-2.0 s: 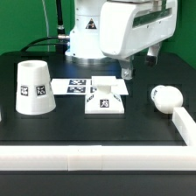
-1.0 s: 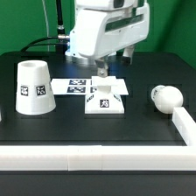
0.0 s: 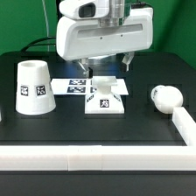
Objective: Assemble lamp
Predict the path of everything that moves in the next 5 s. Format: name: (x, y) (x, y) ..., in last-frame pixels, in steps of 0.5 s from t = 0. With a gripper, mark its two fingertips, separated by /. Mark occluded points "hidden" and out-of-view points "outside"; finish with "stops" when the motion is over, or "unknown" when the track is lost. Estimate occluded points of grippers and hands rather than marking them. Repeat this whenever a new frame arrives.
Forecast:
white square lamp base: (104, 97) (104, 97) (104, 97) (104, 97) (103, 97) (112, 99) (139, 112) (150, 123) (162, 134) stops
gripper: (91, 77)/(120, 72) (92, 76)/(125, 74) (85, 79)/(117, 78) (85, 87)/(117, 86) (90, 87)/(114, 86) (96, 88)/(120, 86) (123, 100)/(150, 97) (140, 113)/(169, 109) (148, 125)/(180, 121) (145, 125)/(184, 120) (140, 120)/(181, 115)

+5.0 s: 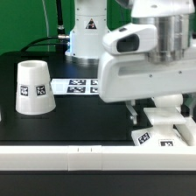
white lamp bulb: (167, 99) (167, 99) (167, 99) (167, 99) (167, 99) (167, 99) hidden hidden (167, 87) (168, 70) (170, 68)
gripper: (140, 120)/(181, 115) (144, 96)/(181, 92) (151, 97)/(185, 93) (156, 96)/(190, 92) (160, 95)/(193, 91) (155, 97)/(186, 94) (151, 103)/(182, 99) (154, 103)/(180, 100) (154, 91)/(181, 87) (154, 75)/(183, 70) (153, 68)/(183, 63)

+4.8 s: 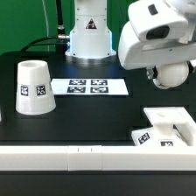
white lamp bulb: (170, 73) (170, 61) (169, 57) (168, 59) (170, 63) (171, 69) (169, 76) (170, 83) (168, 85) (166, 87) (165, 87)
gripper: (155, 76)/(185, 71) (155, 55)/(188, 49) (155, 59)/(188, 55) (151, 56)/(183, 52) (153, 58)/(186, 54) (154, 67)/(187, 63) (153, 72)/(186, 68) (154, 79)/(187, 74) (154, 81)/(187, 77) (152, 82)/(190, 77) (151, 70)/(191, 66)

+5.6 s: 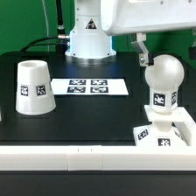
white lamp bulb: (164, 87) (164, 87) (164, 87) (164, 87) (164, 87) (165, 87) (168, 87) stops
gripper: (151, 65)/(191, 60) (148, 73)/(187, 66) (148, 73)/(187, 66) (147, 74)/(186, 67) (146, 81)/(184, 73) (151, 80)/(181, 74) (151, 80)/(186, 75) (151, 78)/(189, 78) (156, 76)/(187, 81) (150, 77)/(191, 80) (146, 79)/(192, 78)

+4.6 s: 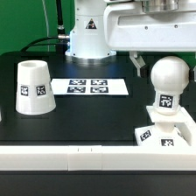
gripper: (148, 77)/(190, 80) (146, 80)/(192, 77) (155, 80)/(194, 75) (159, 83)/(188, 74) (169, 85)/(175, 75) (180, 86)/(167, 76) (180, 86)/(163, 77) (178, 86)/(163, 77) (166, 86)/(168, 77) (160, 86)/(174, 78) (153, 83)/(183, 80)

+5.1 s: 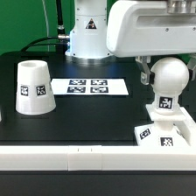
gripper: (152, 83)/(184, 80) (148, 81)/(185, 82) (150, 78)/(187, 82) (154, 77)/(184, 84) (159, 78)/(181, 86) (157, 77)/(191, 85) (152, 81)/outside (150, 84)/(194, 79) (153, 86)/(187, 78) (158, 87)/(179, 77) (164, 87)/(169, 76)

